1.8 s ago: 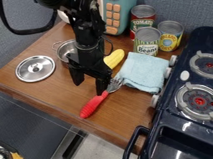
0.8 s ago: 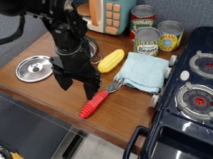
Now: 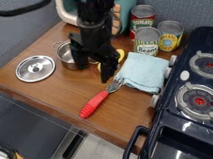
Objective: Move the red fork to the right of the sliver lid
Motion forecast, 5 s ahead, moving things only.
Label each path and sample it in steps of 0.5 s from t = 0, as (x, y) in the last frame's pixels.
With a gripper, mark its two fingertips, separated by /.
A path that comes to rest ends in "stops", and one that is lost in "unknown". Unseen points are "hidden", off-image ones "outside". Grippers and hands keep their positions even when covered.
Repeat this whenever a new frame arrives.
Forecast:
black robot gripper: (82, 69)/(104, 82) (88, 73)/(110, 87) (91, 76)/(114, 89) (92, 76)/(114, 88) (92, 75)/(115, 87) stops

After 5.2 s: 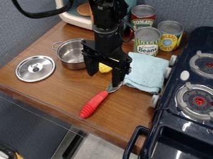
black robot gripper: (92, 75)/(115, 86) (92, 75)/(115, 86) (92, 75)/(115, 86) (92, 75)/(115, 86) (92, 75)/(115, 86) (92, 75)/(115, 86) (92, 75)/(115, 86) (91, 78)/(114, 89) (87, 86)/(109, 97) (81, 94)/(102, 107) (83, 101)/(103, 114)

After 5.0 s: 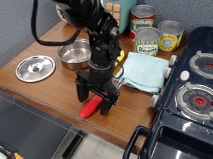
red-handled fork: (100, 99) (99, 98) (97, 97) (92, 91) (88, 78) (84, 81) (80, 84) (74, 79) (66, 69) (59, 65) (60, 68)
small silver pot: (76, 54) (76, 54) (76, 54) (76, 54) (76, 54) (75, 54) (74, 54) (69, 51) (62, 47) (55, 44) (54, 44)
black robot gripper: (83, 101)/(103, 114) (89, 99)/(106, 108) (91, 97)/(101, 104) (86, 92)/(96, 97) (82, 80)/(92, 85) (78, 83)/(88, 88) (74, 87)/(84, 91) (67, 82)/(77, 86) (59, 72)/(69, 75) (52, 69)/(62, 71) (53, 71)/(63, 74)

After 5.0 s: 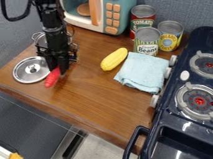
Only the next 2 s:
red-handled fork: (60, 68) (65, 73) (67, 74) (68, 75) (69, 76)
black robot gripper: (53, 71)/(63, 74) (59, 75)/(69, 78) (58, 70)/(72, 75) (58, 66)/(75, 72) (57, 61)/(78, 68)

